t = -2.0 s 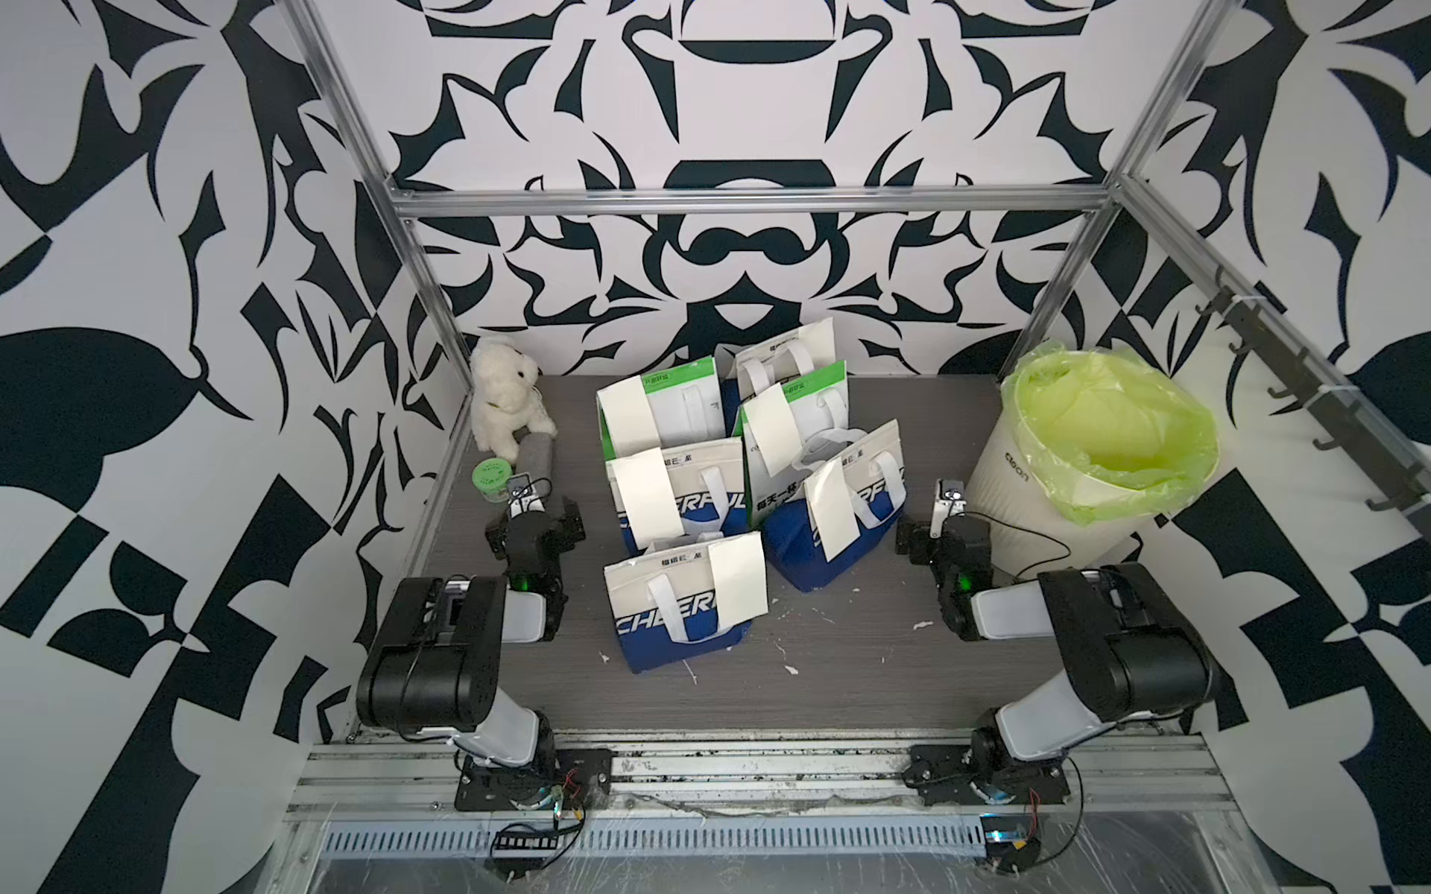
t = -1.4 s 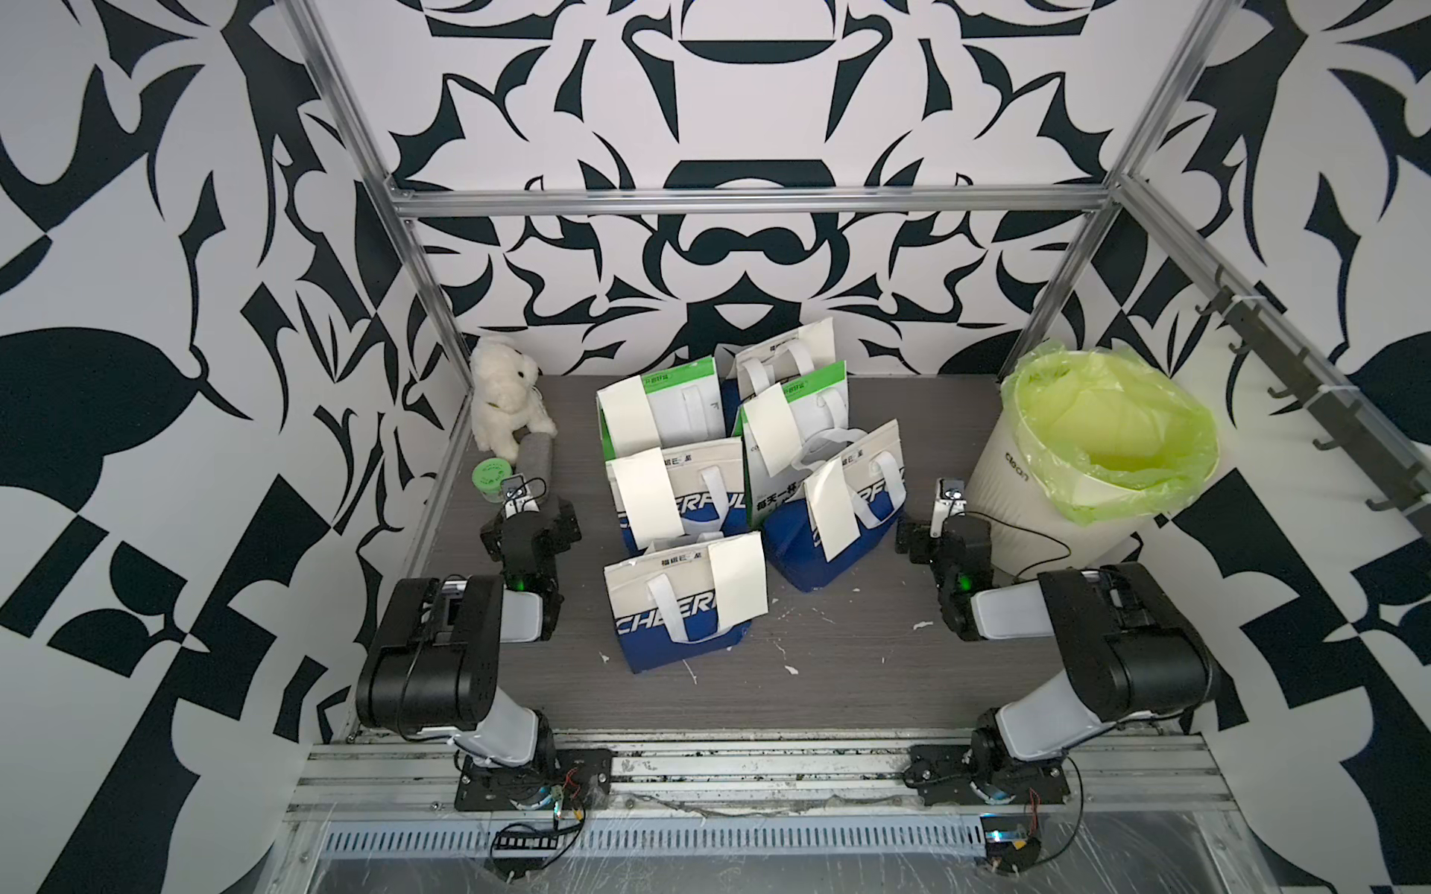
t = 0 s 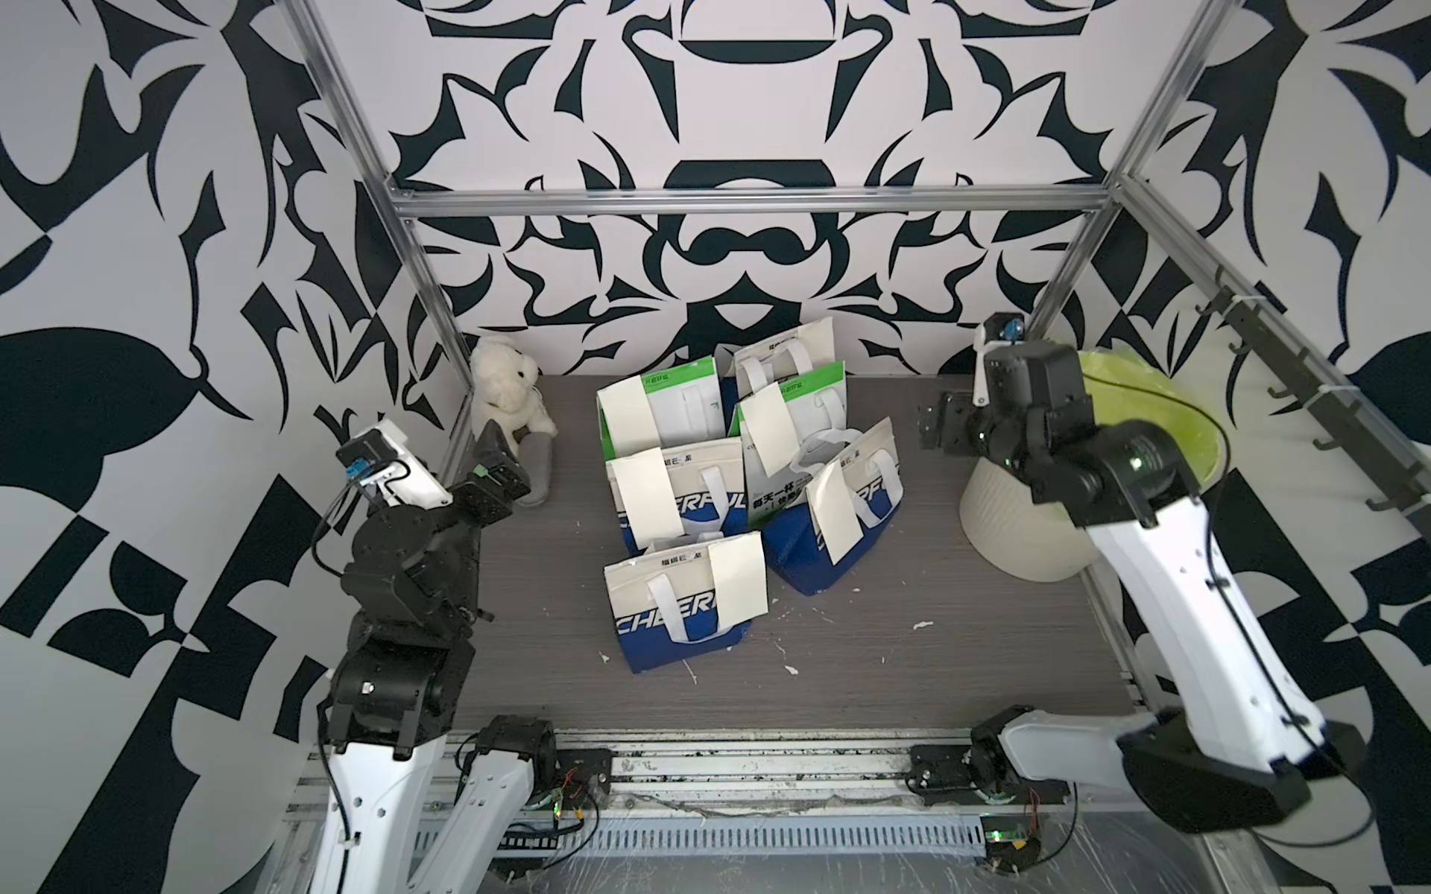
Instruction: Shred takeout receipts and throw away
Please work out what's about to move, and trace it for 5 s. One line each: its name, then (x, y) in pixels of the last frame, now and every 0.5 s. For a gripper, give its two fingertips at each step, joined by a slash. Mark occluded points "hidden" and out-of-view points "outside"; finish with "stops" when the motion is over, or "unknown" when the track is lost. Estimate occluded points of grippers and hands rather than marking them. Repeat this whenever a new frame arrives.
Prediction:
white bin with green liner: (1087, 460) (1087, 460) (1087, 460) (1087, 460) (1077, 465) (1053, 475) (1029, 485) (1002, 498) stops
left gripper: (490, 425)/(521, 472) (601, 438)/(595, 469) (634, 466)/(625, 500) (667, 493)/(655, 531) (685, 514)/(671, 554) (680, 524)/(665, 565) (675, 534)/(660, 577) (673, 561)/(644, 606) (691, 563)/(660, 603) (686, 577)/(657, 608) (683, 584)/(659, 614)
right gripper: (923, 411)/(939, 434) (1002, 382)/(1006, 416) (1003, 380)/(1007, 411) (1005, 377)/(1008, 407) (996, 384)/(999, 411) (971, 405)/(975, 427) (946, 427)/(950, 443) (915, 438)/(923, 456) (836, 472)/(863, 496) (751, 570)/(778, 601) (716, 570)/(735, 603)

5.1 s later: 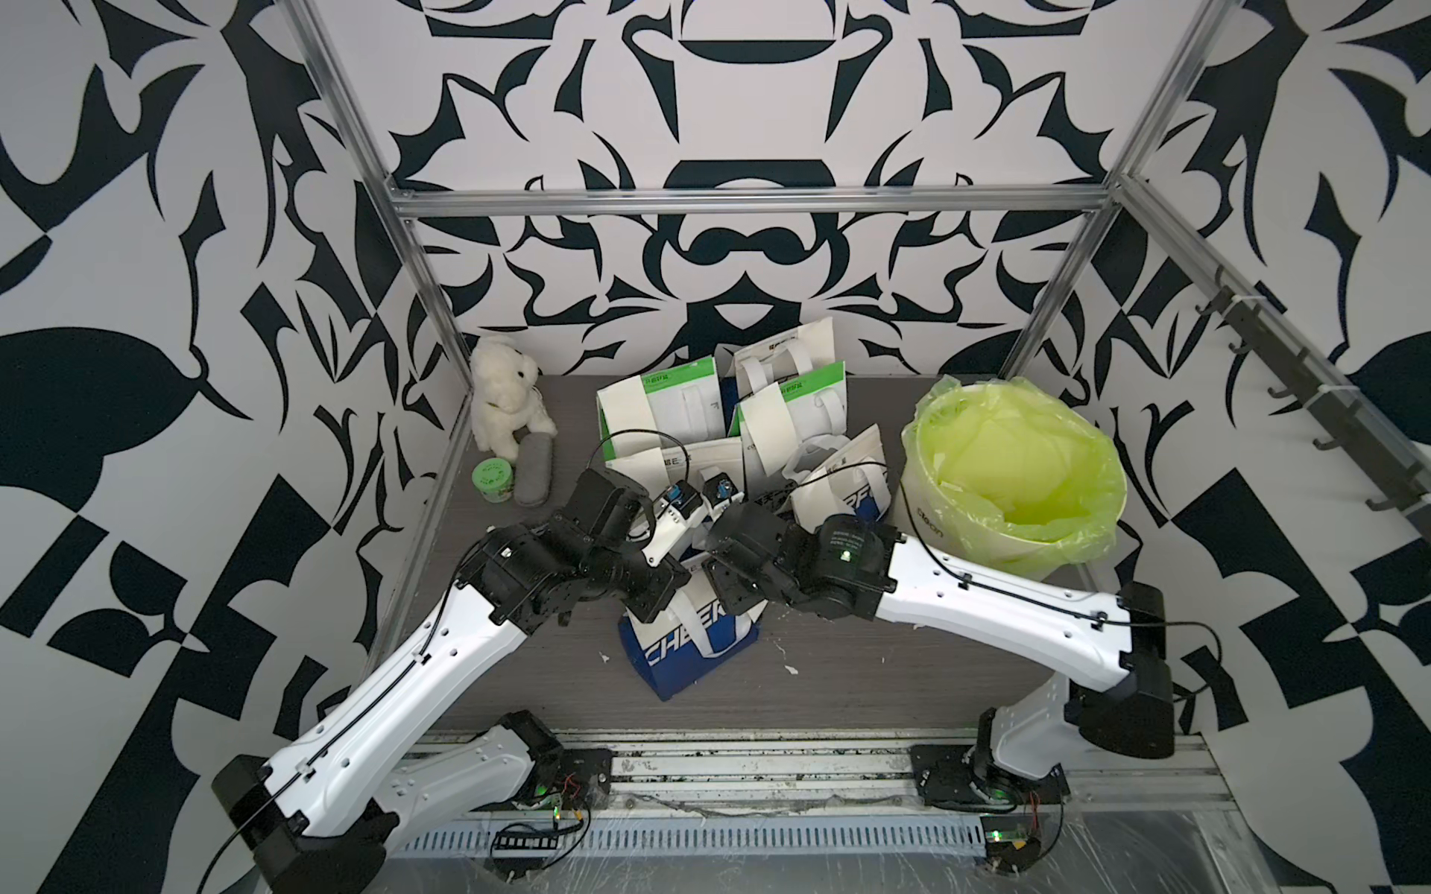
white paper receipt: (740, 592) (744, 586) (747, 580) (762, 568) (796, 547) (823, 527) (819, 514) (812, 507) (804, 501) (792, 484) (804, 506)
left gripper: (682, 586)/(660, 615) (682, 585)/(660, 614) (682, 584)/(661, 613) (679, 583)/(659, 610) (671, 580)/(653, 605) (668, 567)/(650, 592) (721, 520)/(699, 557) (792, 503)/(774, 539) (799, 502)/(784, 530) (785, 507)/(775, 526) (797, 514)/(781, 534)
right gripper: (709, 570)/(727, 603) (711, 563)/(729, 593) (714, 556)/(732, 583) (730, 542)/(746, 565) (765, 516)/(779, 537) (796, 494)/(807, 511) (806, 482)/(813, 496) (811, 472)/(813, 485) (808, 474)/(816, 492) (805, 481)/(827, 510) (832, 492)/(815, 528)

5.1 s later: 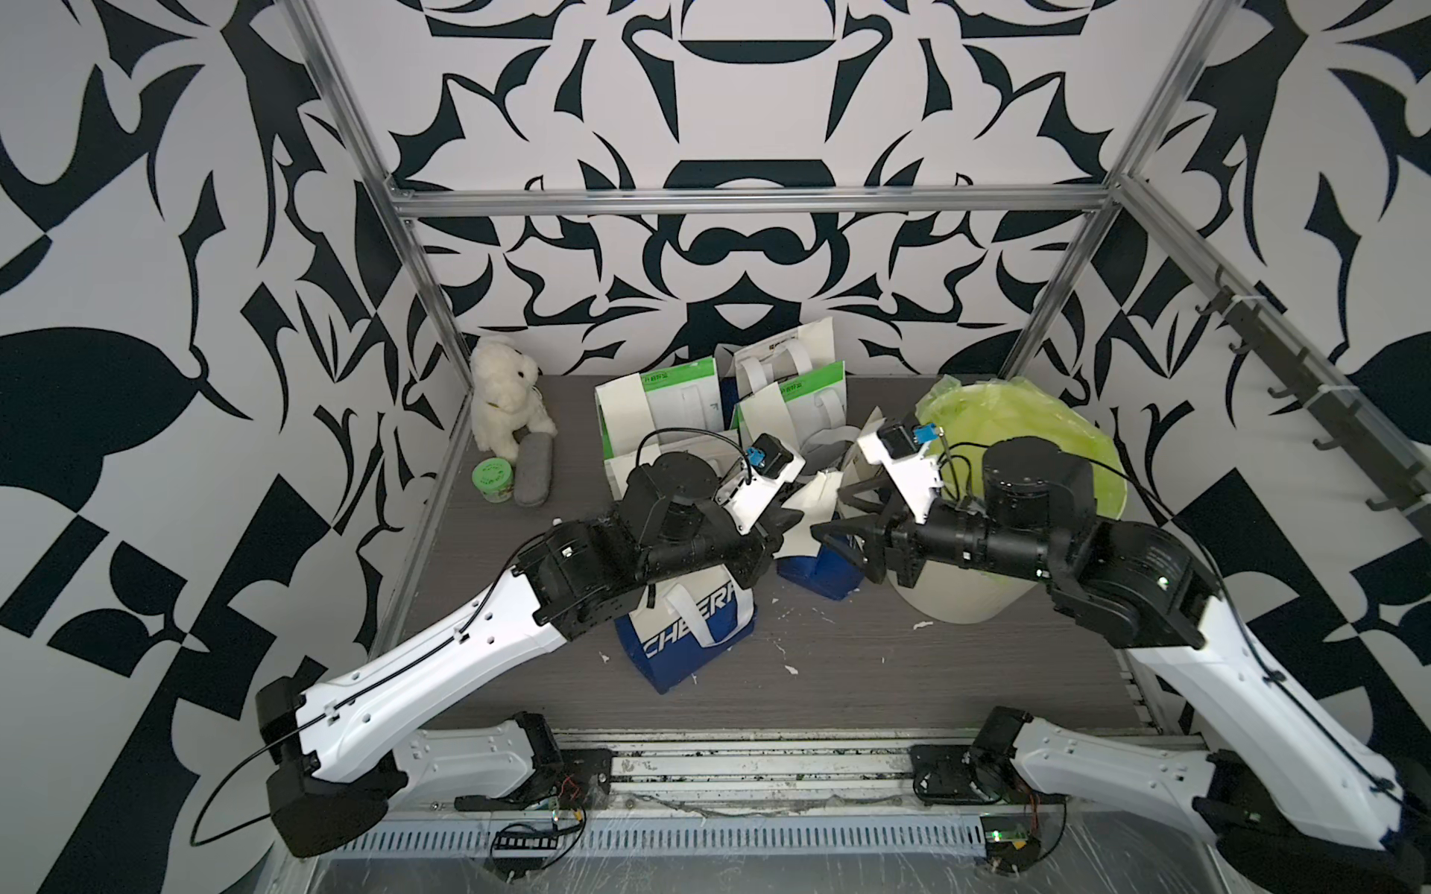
white paper receipt: (807, 512) (792, 521) (780, 527) (780, 527) (793, 511) (807, 523) (805, 523) (804, 525) (803, 527) (803, 531) (800, 541)
left gripper: (801, 516)/(783, 536) (794, 526)/(784, 539) (789, 534)/(785, 541) (789, 534)/(785, 541) (782, 519)/(773, 538) (774, 498)/(756, 532) (801, 514)/(801, 521) (803, 502)/(803, 508) stops
right gripper: (838, 494)/(812, 532) (822, 484)/(810, 520) (808, 478)/(807, 510) (798, 485)/(794, 510) (802, 496)/(800, 504) (816, 503)/(816, 510) (814, 503)/(814, 510) (813, 503)/(813, 510) (812, 503)/(812, 510) (810, 497)/(809, 510) (803, 486)/(801, 509)

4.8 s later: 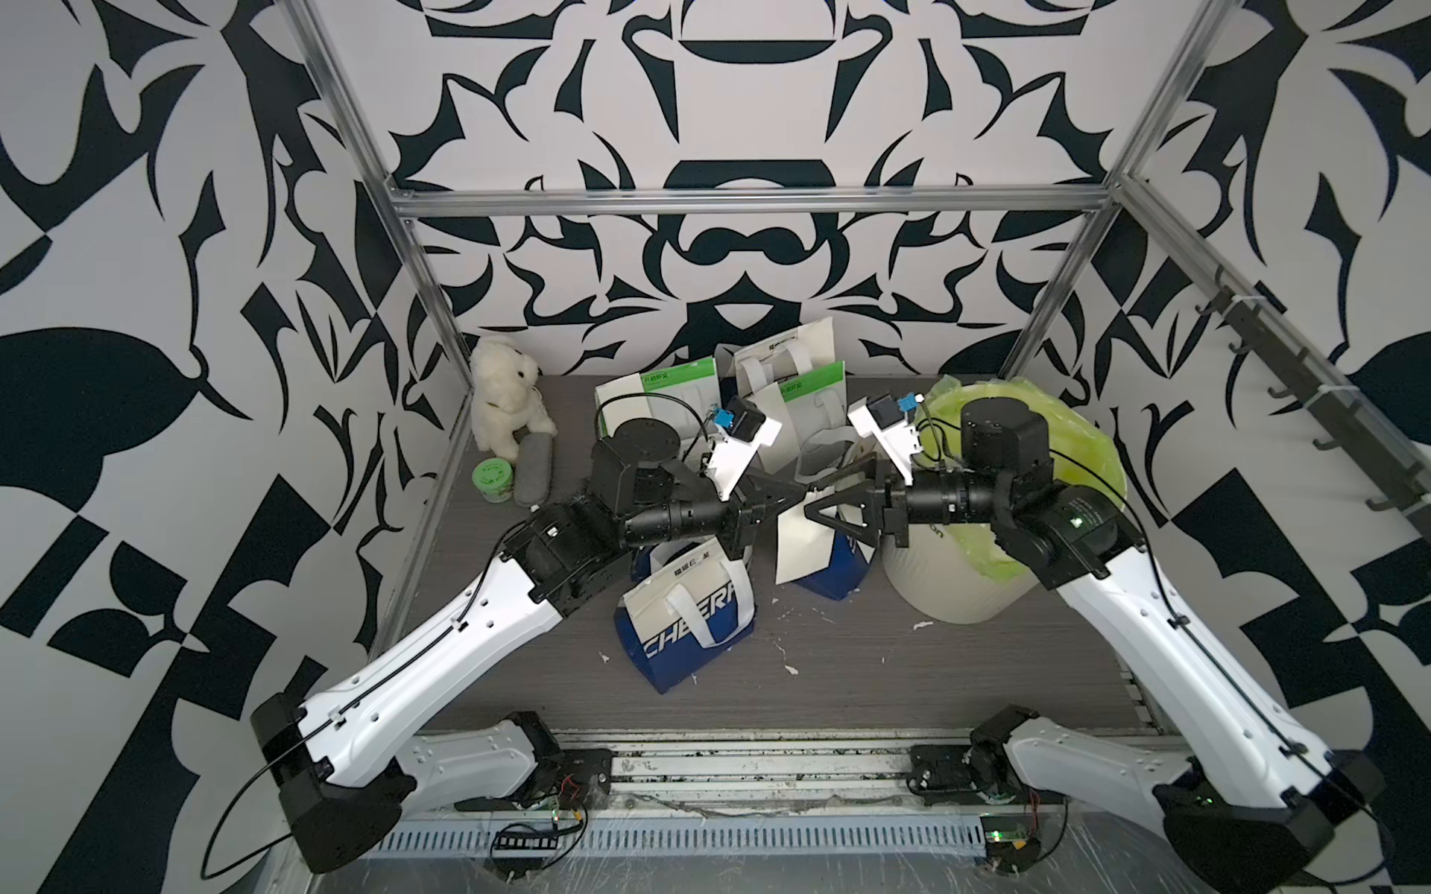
white paper receipt: (803, 539) (796, 546) (798, 550) (800, 554) (791, 511) (847, 470) (1006, 447) (1087, 460) (1081, 475) (1025, 478) (897, 466)
torn receipt strip: hidden hidden hidden hidden (765, 510) (718, 554) (801, 477) (937, 431) hidden hidden hidden
left gripper: (805, 489)/(805, 496) (796, 498)/(796, 505) (794, 496)/(794, 503) (792, 500)/(792, 507) (766, 497)/(766, 503) (718, 494)/(718, 503) (811, 418)/(809, 427) (949, 378)/(947, 387) (993, 406)/(1016, 415) (942, 441)/(972, 453) (841, 418)/(873, 462)
right gripper: (807, 485)/(803, 512) (796, 487)/(798, 503) (791, 489)/(794, 498) (790, 488)/(792, 495) (799, 466)/(801, 472) (857, 414)/(859, 423) (1043, 395)/(1042, 404) (1146, 409)/(1142, 418) (1140, 418)/(1138, 427) (1073, 418)/(1071, 425) (931, 405)/(928, 414)

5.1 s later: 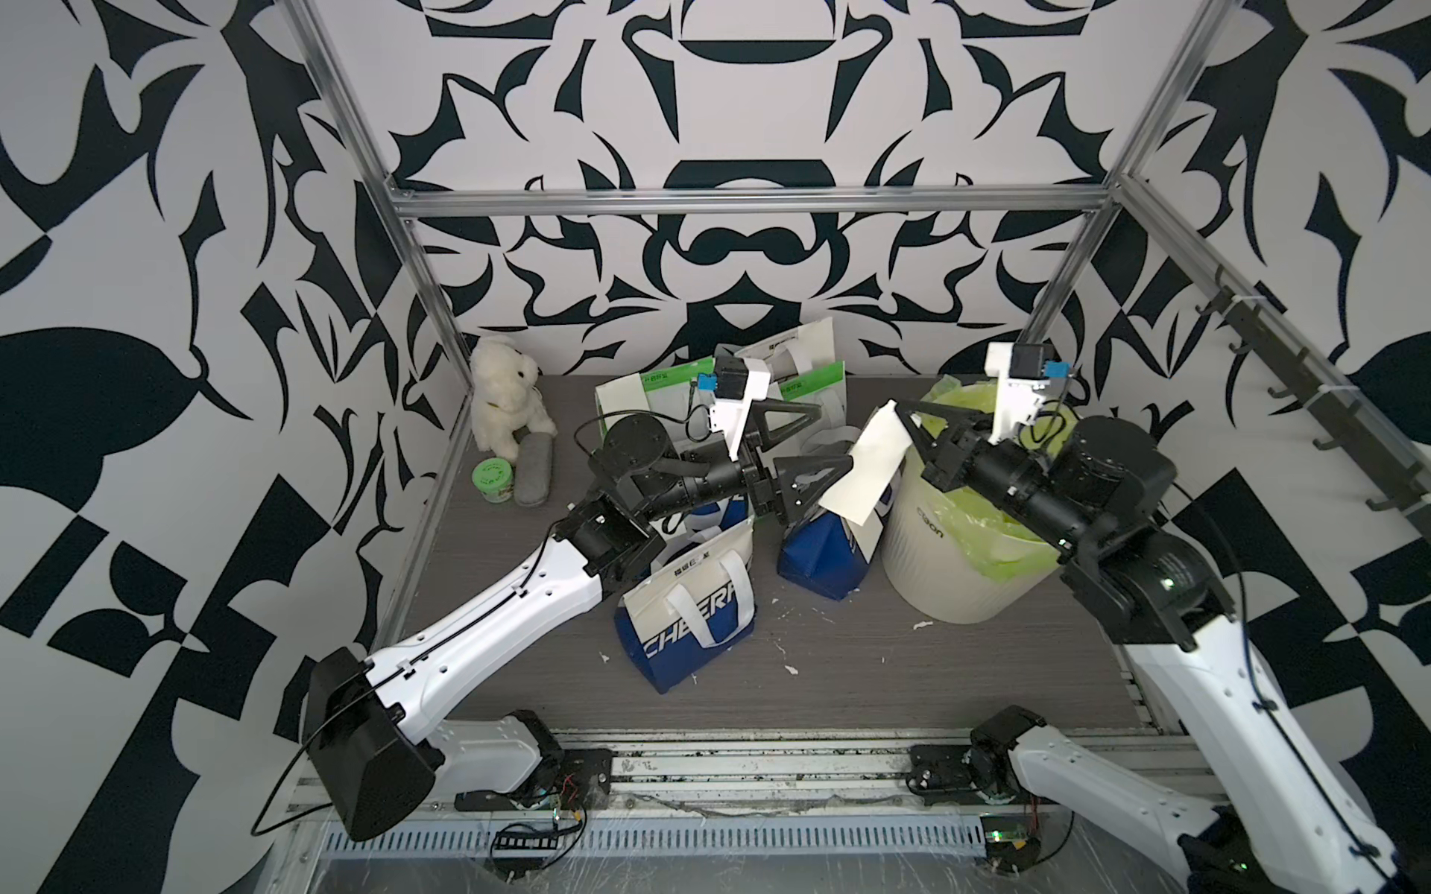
white paper receipt: (867, 463) (867, 435) (869, 428) (873, 425) (873, 427) (842, 467) (796, 530) stops
left gripper: (818, 411)/(852, 463) (816, 404)/(843, 427) (828, 404)/(848, 419) (846, 410)/(859, 424) (859, 418)/(866, 426) (839, 457)/(842, 465) (799, 519)/(799, 528) (796, 528)/(796, 536) stops
right gripper: (899, 402)/(897, 411) (908, 376)/(906, 385) (913, 368)/(910, 377) (914, 367)/(912, 376) (911, 369)/(907, 378) (884, 403)/(876, 426) (848, 458)/(835, 504) (828, 472)/(821, 520) (811, 480)/(811, 527) (801, 491)/(805, 531) (796, 503)/(801, 533)

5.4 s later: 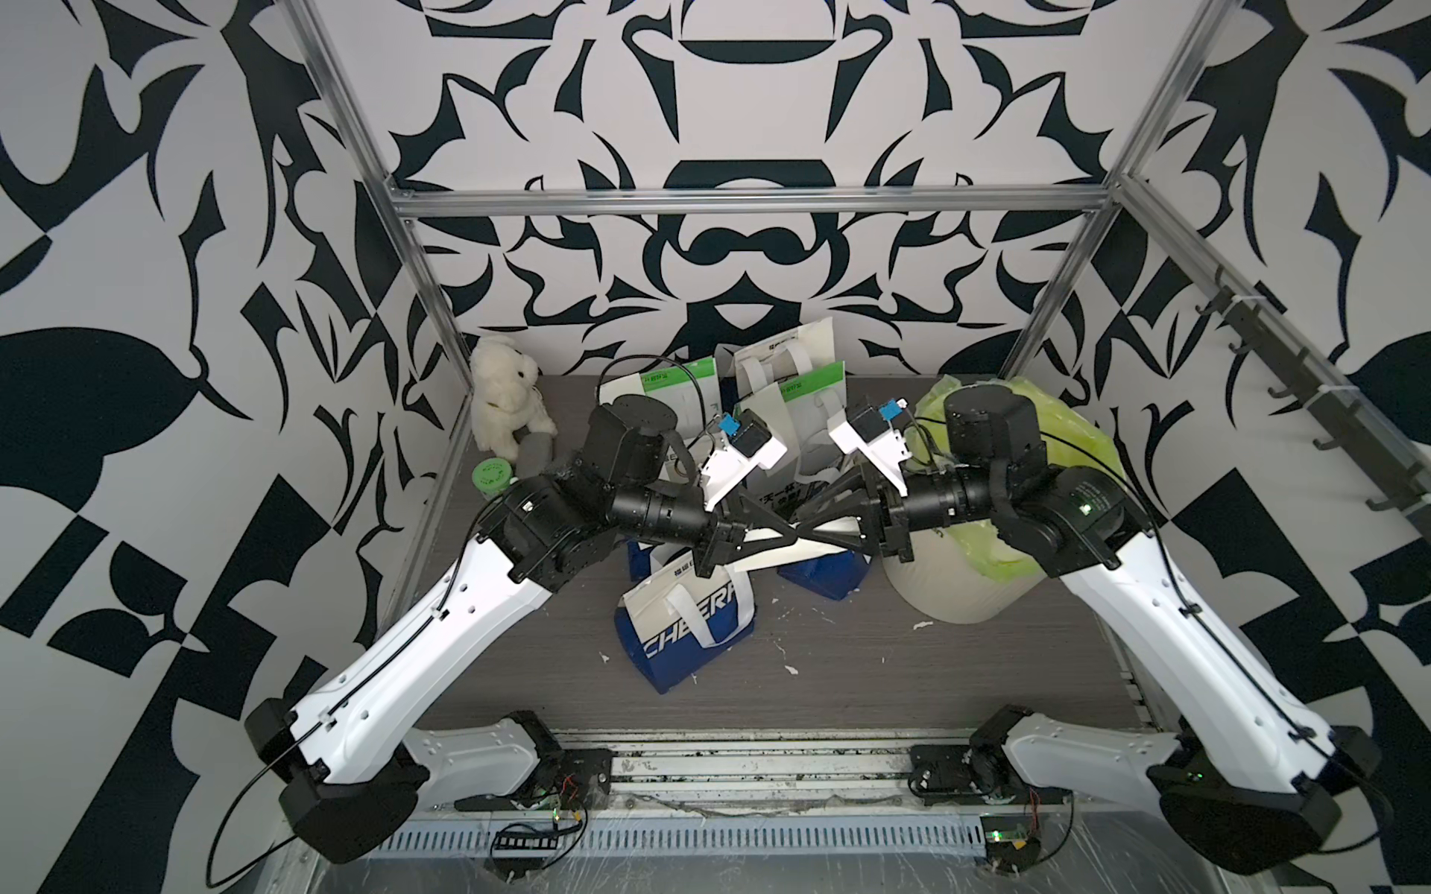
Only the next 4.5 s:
white paper receipt: (796, 541) (798, 543) (805, 530) (807, 530) (805, 527) (778, 529) (776, 528) (804, 499) (875, 460) (954, 460)
torn receipt strip: hidden hidden hidden hidden hidden (823, 498) (846, 481) (916, 469) hidden hidden
left gripper: (796, 532)/(796, 539) (794, 532)/(794, 539) (767, 492)/(785, 539) (801, 496)/(803, 516) (803, 496)/(803, 503) (799, 498)/(799, 504) (796, 500)/(796, 506) (814, 474)/(814, 481) (885, 433)/(885, 440) (974, 431)/(973, 439)
right gripper: (791, 512)/(798, 534) (794, 516)/(796, 525) (807, 507)/(807, 516) (807, 507)/(807, 514) (807, 505)/(807, 512) (799, 481)/(799, 489) (832, 449)/(832, 458) (919, 428)/(921, 447) (984, 413)/(980, 451) (1081, 414)/(1066, 470)

